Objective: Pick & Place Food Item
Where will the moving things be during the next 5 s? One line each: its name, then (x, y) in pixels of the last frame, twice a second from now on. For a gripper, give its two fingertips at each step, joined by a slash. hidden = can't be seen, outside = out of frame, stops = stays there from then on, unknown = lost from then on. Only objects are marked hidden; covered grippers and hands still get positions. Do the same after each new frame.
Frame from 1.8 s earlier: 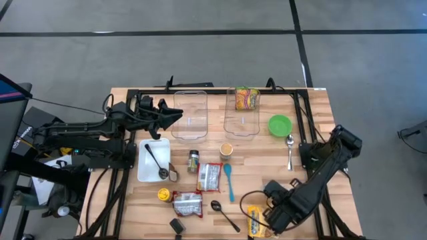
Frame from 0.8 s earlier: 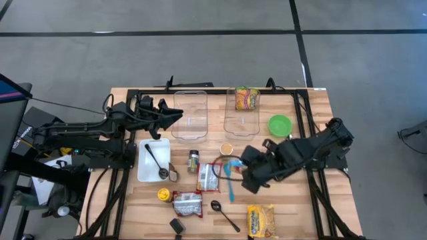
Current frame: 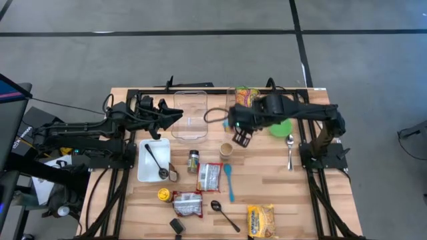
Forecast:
blue and yellow candy bag: (235, 123) (241, 106) (244, 102) (242, 107) stops
robot's right gripper: (243, 123)/(243, 123) (248, 102)/(248, 102) (250, 98)/(250, 98) (245, 103)/(245, 103) (246, 106)/(246, 106) (250, 101)/(250, 101) (253, 98)/(253, 98) (251, 99)/(251, 99) (252, 104)/(252, 104) (253, 102)/(253, 102) (252, 96)/(252, 96)

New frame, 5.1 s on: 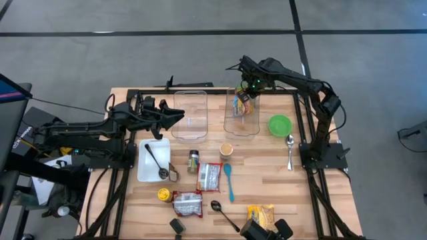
robot's left gripper: (185, 111)/(184, 115) (185, 111)/(184, 115) (185, 111)/(184, 115) (185, 112)/(184, 115) (185, 111)/(184, 115) (185, 113)/(184, 116) (186, 138)/(186, 138) (177, 159)/(177, 159) (168, 166)/(168, 166) stops
robot's right gripper: (252, 96)/(252, 96) (253, 95)/(256, 93) (253, 94)/(255, 92) (255, 85)/(255, 85) (241, 109)/(241, 109) (243, 141)/(243, 141) (250, 143)/(250, 143) (250, 136)/(250, 136) stops

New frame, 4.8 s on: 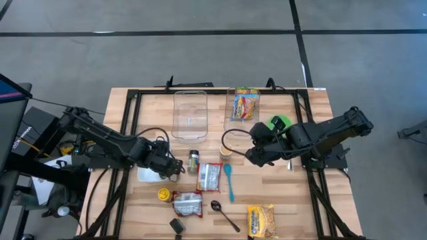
small brown snack packet: (173, 173) (173, 173) (173, 173) (173, 173) (173, 173) (172, 173) (171, 173) (170, 170) (177, 149) (178, 120) (170, 95)
robot's left gripper: (169, 168)/(169, 168) (168, 165)/(168, 165) (165, 164)/(170, 165) (168, 167)/(172, 168) (168, 168)/(172, 169) (166, 167)/(170, 168) (167, 167)/(169, 168) (170, 167)/(170, 167) (182, 147)/(182, 147) (169, 112)/(169, 112) (168, 87)/(168, 87)

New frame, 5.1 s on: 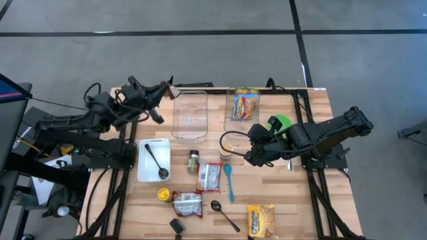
small brown snack packet: (169, 90) (187, 90) (191, 101) (187, 103) (184, 105) (182, 110) stops
robot's left gripper: (169, 83)/(169, 83) (187, 84)/(187, 84) (191, 95)/(191, 95) (185, 99)/(185, 99) (182, 102)/(182, 102) (182, 105)/(182, 105) (182, 106)/(182, 106) (182, 105)/(182, 105) (182, 103)/(182, 104) (179, 101)/(182, 102) (181, 94)/(184, 95)

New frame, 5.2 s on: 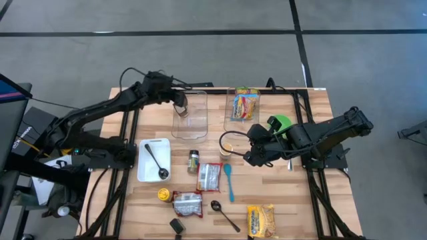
robot's left gripper: (182, 92)/(185, 93) (185, 107)/(187, 108) (192, 134)/(193, 135) (195, 151)/(197, 152) (187, 159)/(190, 160) (189, 159)/(192, 160) (203, 162)/(206, 162) (212, 161)/(212, 161) (211, 159)/(211, 159) (204, 161)/(204, 161) (195, 155)/(195, 155)
robot's right gripper: (248, 136)/(248, 136) (248, 136)/(248, 136) (248, 136)/(248, 136) (249, 136)/(249, 136) (249, 136)/(249, 136) (249, 136)/(249, 136) (251, 135)/(251, 135) (252, 133)/(252, 133) (252, 129)/(252, 129) stops

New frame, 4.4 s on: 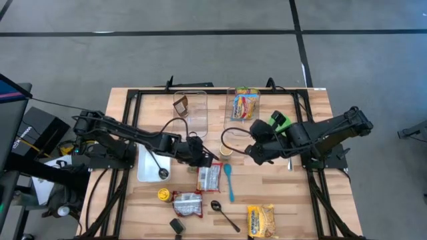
robot's left gripper: (207, 163)/(207, 163) (195, 156)/(195, 156) (192, 153)/(192, 153) (194, 152)/(194, 152) (197, 154)/(197, 154) (193, 155)/(198, 156) (197, 153)/(203, 154) (203, 153)/(209, 154) (215, 147)/(218, 147) (227, 152)/(227, 152) (208, 152)/(208, 152)
robot's right gripper: (252, 127)/(252, 127) (252, 127)/(252, 127) (252, 127)/(252, 127) (252, 127)/(252, 127) (252, 128)/(252, 128) (252, 128)/(252, 128) (252, 128)/(252, 128) (252, 128)/(252, 128) (256, 125)/(256, 125) (262, 122)/(262, 122) (262, 122)/(262, 122)

